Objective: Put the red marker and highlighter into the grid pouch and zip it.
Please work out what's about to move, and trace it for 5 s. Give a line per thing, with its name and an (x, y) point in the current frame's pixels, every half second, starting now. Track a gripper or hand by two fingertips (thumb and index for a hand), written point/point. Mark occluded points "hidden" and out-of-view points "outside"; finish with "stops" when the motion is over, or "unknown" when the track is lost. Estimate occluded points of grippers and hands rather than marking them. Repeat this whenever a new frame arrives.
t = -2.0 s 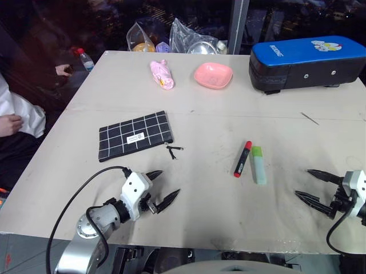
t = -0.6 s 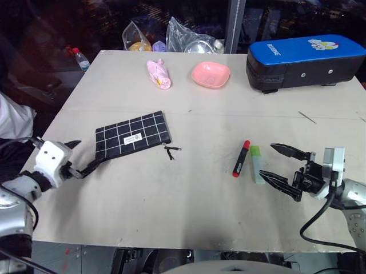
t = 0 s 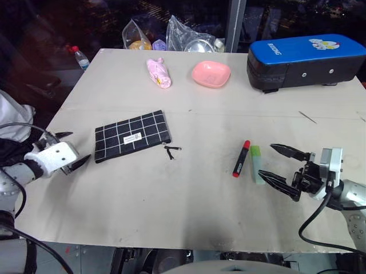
black grid pouch: (133, 135) (156, 129) (170, 123) (178, 117) (186, 111) (189, 107) (202, 113) (221, 123) (223, 128) (225, 132) (228, 123)
left gripper: (73, 132)/(91, 154) (122, 125)/(133, 150) (153, 122)/(160, 146) (169, 115)/(171, 137) (184, 112)/(184, 132) (187, 119)/(188, 122) (191, 120)/(192, 122) (198, 120)/(200, 122) (199, 125)/(201, 126) (200, 129)/(202, 130) (201, 116)/(202, 118)
right gripper: (258, 172)/(270, 146) (257, 172)/(270, 146) (260, 172)/(272, 146) (264, 167)/(278, 144) (263, 165)/(279, 143) (262, 163)/(279, 142) (260, 151)/(279, 131) (259, 134)/(277, 119) (258, 133)/(269, 123) (258, 132)/(261, 128) (259, 127)/(261, 123)

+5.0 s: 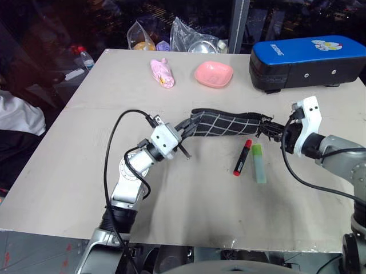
black grid pouch: (228, 123) (225, 112) (225, 116) (226, 125) (225, 136) (224, 136) (225, 135) (228, 132) (228, 130) (228, 133) (230, 133)
left gripper: (201, 116)/(202, 118) (197, 103)/(199, 106) (196, 109)/(197, 112) (198, 124)/(201, 126) (202, 123)/(212, 148) (212, 133)/(213, 135) (213, 131)/(214, 134) (215, 130)/(216, 132) (216, 131)/(217, 133) (214, 131)/(215, 133) (216, 135)/(217, 137)
right gripper: (259, 127)/(261, 123) (256, 118)/(258, 115) (252, 121)/(253, 118) (254, 125)/(256, 122) (254, 127)/(256, 124) (254, 127)/(256, 124) (250, 131)/(265, 122) (246, 132)/(261, 126) (256, 127)/(257, 124) (250, 131)/(252, 128) (240, 134)/(241, 130)

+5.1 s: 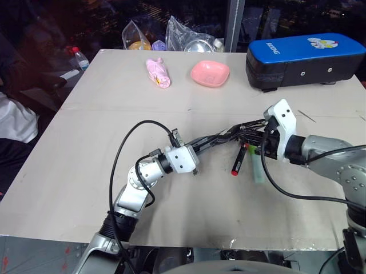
black grid pouch: (230, 134) (228, 135) (226, 138) (221, 137) (217, 136) (213, 135) (216, 134) (220, 134) (223, 134) (222, 134) (217, 134)
left gripper: (217, 135)/(218, 138) (212, 132)/(214, 134) (208, 129)/(210, 132) (207, 128)/(209, 130) (205, 125)/(207, 127) (206, 124)/(208, 127) (207, 125)/(208, 127) (207, 126)/(209, 129) (208, 127)/(210, 130) (208, 128)/(210, 130) (210, 129)/(212, 132)
right gripper: (238, 134)/(239, 131) (233, 138)/(234, 134) (228, 139)/(229, 136) (220, 139)/(221, 136) (212, 140)/(214, 137) (202, 140)/(203, 137) (209, 137)/(213, 130) (217, 135)/(224, 123) (226, 132)/(234, 119) (234, 131)/(236, 128) (223, 137)/(225, 129)

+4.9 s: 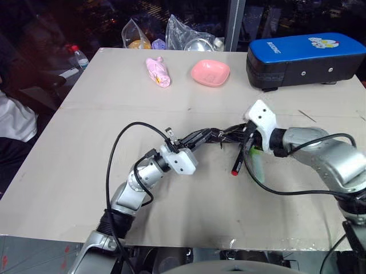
black grid pouch: (218, 135) (213, 128) (217, 126) (219, 126) (219, 126) (222, 127) (228, 127) (224, 124) (212, 117) (200, 110) (199, 109)
red and black marker: (240, 158) (240, 158) (242, 158) (242, 158) (229, 158) (211, 158) (212, 158) (211, 158) (211, 158) (211, 158) (219, 147)
green highlighter: (257, 163) (257, 163) (259, 164) (259, 164) (270, 151) (275, 130) (249, 128) (233, 128) hidden hidden hidden
left gripper: (210, 129)/(212, 132) (213, 129)/(214, 132) (208, 125)/(210, 128) (208, 125)/(210, 127) (209, 125)/(211, 128) (212, 127)/(213, 129) (217, 129)/(219, 131) (215, 126)/(216, 128) (202, 116)/(203, 118) (188, 106)/(190, 108) (187, 104)/(189, 107)
right gripper: (224, 136)/(226, 132) (218, 141)/(224, 116) (237, 137)/(253, 112) (244, 163)/(264, 150) (266, 165)/(278, 159) (283, 142)/(288, 133) (258, 133)/(258, 119) (232, 136)/(233, 123) (220, 145)/(226, 136) (208, 153)/(219, 150) (212, 147)/(222, 145)

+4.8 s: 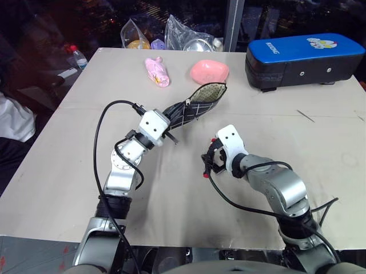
black grid pouch: (194, 107) (207, 112) (219, 116) (226, 120) (229, 122) (233, 123) (235, 119) (237, 116) (238, 120) (237, 122) (237, 123)
red and black marker: (210, 158) (234, 131) (258, 103) (264, 94) (256, 104) (249, 116) hidden hidden hidden hidden hidden
left gripper: (183, 103)/(185, 105) (193, 107)/(196, 109) (204, 110)/(206, 113) (210, 114)/(212, 117) (215, 118)/(217, 120) (221, 120)/(223, 122) stops
right gripper: (202, 156)/(214, 156) (228, 132)/(235, 129) (254, 108)/(257, 101) (262, 100)/(263, 91) (253, 109)/(253, 100) (242, 121)/(242, 111) (245, 117)/(248, 98) (248, 113)/(255, 86) (235, 124)/(246, 99) (224, 130)/(233, 116) (217, 133)/(223, 127)

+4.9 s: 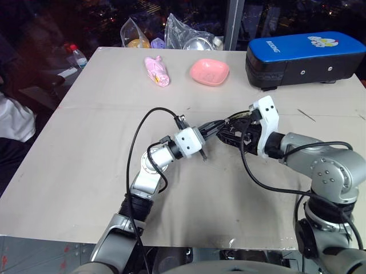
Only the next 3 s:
black grid pouch: (237, 123) (236, 123) (236, 123) (236, 117) (232, 112) (226, 115) (229, 145)
left gripper: (224, 120)/(225, 122) (223, 121)/(225, 123) (222, 122)/(224, 124) (222, 122)/(224, 124) (222, 122)/(223, 125) (214, 116)/(216, 119) (197, 137)/(201, 162)
right gripper: (217, 134)/(222, 127) (220, 128)/(224, 124) (224, 123)/(225, 120) (227, 114)/(229, 111) (251, 94)/(254, 91) (270, 108)/(273, 106) (275, 153)/(292, 141)
hand on the left: outside outside (33, 131)/(29, 137) (28, 140)/(32, 144) (27, 139)/(35, 141) (26, 139)/(35, 141) (24, 132)/(33, 134)
hand on the right: outside outside outside outside (23, 122)/(31, 127) (22, 128)/(29, 133) (18, 127)/(24, 131)

